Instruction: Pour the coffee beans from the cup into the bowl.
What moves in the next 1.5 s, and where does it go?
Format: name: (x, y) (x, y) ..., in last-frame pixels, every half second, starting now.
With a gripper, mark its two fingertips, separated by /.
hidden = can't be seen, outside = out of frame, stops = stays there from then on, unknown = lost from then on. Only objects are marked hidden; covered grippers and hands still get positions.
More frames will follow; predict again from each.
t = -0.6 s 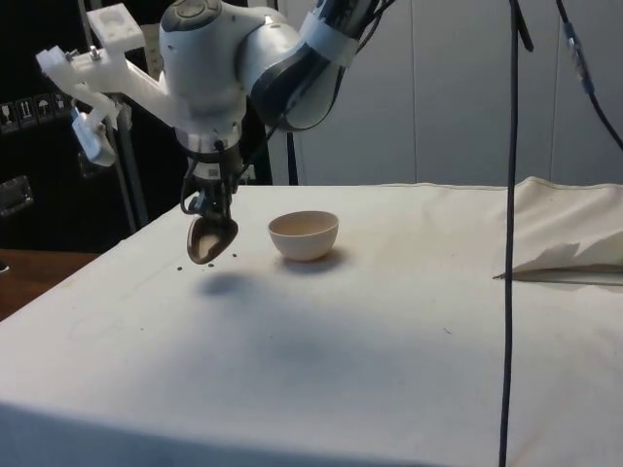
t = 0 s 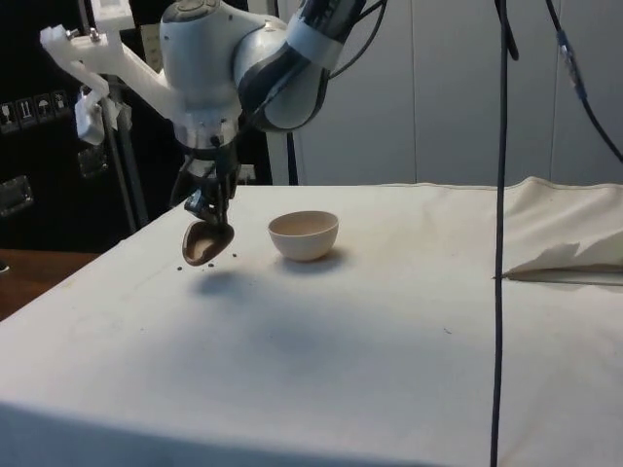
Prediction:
small brown wooden cup: (207, 242) (208, 244) (218, 256) (223, 262)
robot gripper: (214, 233)/(220, 231) (215, 235)/(221, 233) (219, 248)/(226, 244) (216, 254)/(236, 233)

